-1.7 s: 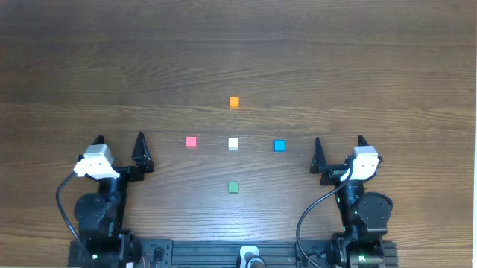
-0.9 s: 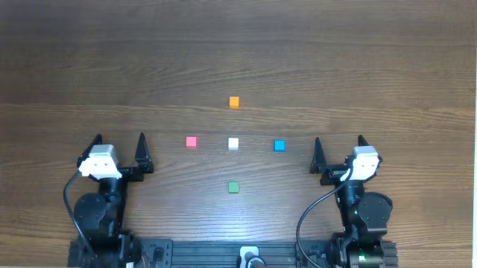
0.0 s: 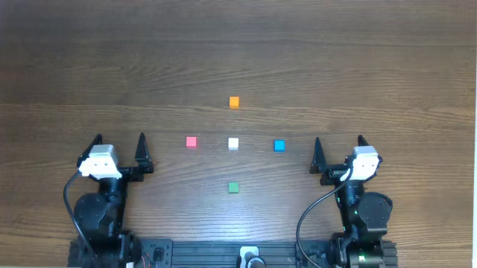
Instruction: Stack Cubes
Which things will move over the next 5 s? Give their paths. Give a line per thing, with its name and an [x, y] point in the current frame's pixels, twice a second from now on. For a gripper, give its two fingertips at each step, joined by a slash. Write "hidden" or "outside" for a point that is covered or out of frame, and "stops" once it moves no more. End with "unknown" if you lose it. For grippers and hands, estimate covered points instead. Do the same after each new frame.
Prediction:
robot's left gripper: [104, 136]/[143, 134] [104, 136]/[143, 134] [104, 136]/[143, 134] [104, 136]/[143, 134] [110, 136]/[148, 135] [158, 117]/[194, 117] [178, 137]/[211, 136] [178, 141]/[209, 140] [183, 141]/[203, 141] [188, 142]/[200, 142] [191, 140]/[197, 140]

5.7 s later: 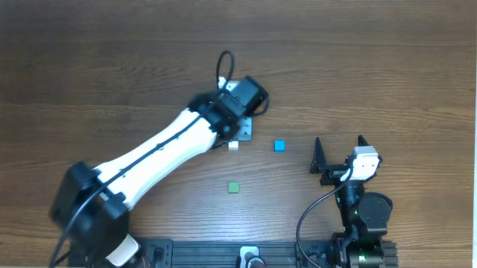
robot's left gripper: [231, 124]/[239, 124] [233, 137]/[239, 136] [233, 138]/[240, 138] [233, 139]/[240, 139] [233, 140]/[239, 139] [227, 141]/[245, 140] [227, 116]/[256, 113] [224, 99]/[249, 96] [229, 101]/[246, 99] [234, 103]/[241, 102] [235, 98]/[242, 97]

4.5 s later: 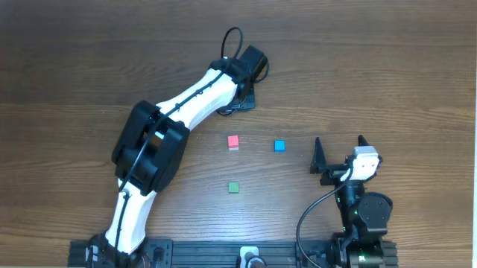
robot's left gripper: [234, 103]/[241, 102] [235, 98]/[242, 97] [234, 135]/[241, 135] [233, 138]/[240, 137] [232, 138]/[239, 137] [231, 139]/[240, 138] [223, 130]/[257, 125] [129, 66]/[168, 49] [96, 120]/[135, 114] [99, 129]/[140, 128] [107, 135]/[146, 134]

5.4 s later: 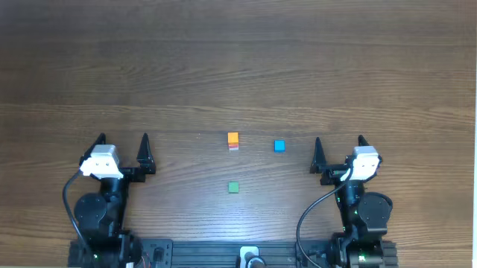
robot's right gripper: [319, 139]/[358, 137] [302, 145]/[334, 140] [252, 162]/[275, 152] [216, 197]/[251, 193] [214, 191]/[249, 192] [218, 185]/[252, 186] [216, 186]/[250, 186] [217, 189]/[251, 189] [220, 190]/[247, 189] [223, 190]/[243, 189] [227, 190]/[239, 189]

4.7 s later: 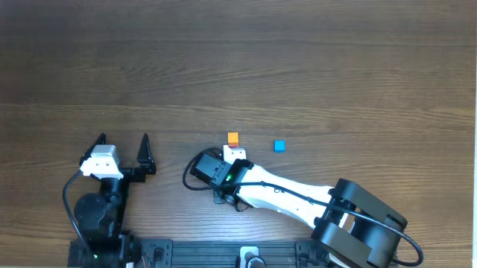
robot's right gripper: [225, 190]/[241, 189] [227, 189]/[237, 189] [230, 190]/[236, 189] [233, 163]/[239, 163] [233, 137]/[238, 137] [230, 136]/[235, 136] [231, 136]/[236, 136] [230, 137]/[235, 137] [219, 138]/[246, 136] [214, 136]/[249, 133] [261, 121]/[301, 122]

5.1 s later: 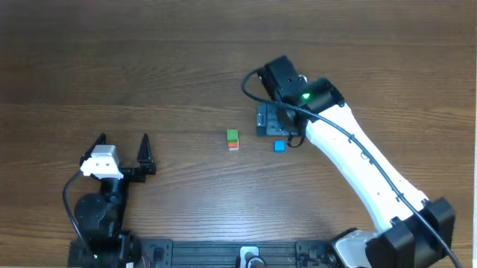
robot's right gripper: [265, 125]/[304, 126] [266, 146]/[299, 144] [266, 147]/[289, 146] [270, 149]/[287, 148] [272, 149]/[286, 149] [274, 149]/[282, 149] [276, 150]/[281, 150] [235, 119]/[241, 118] [233, 130]/[238, 130] [229, 133]/[234, 133] [229, 135]/[234, 135]

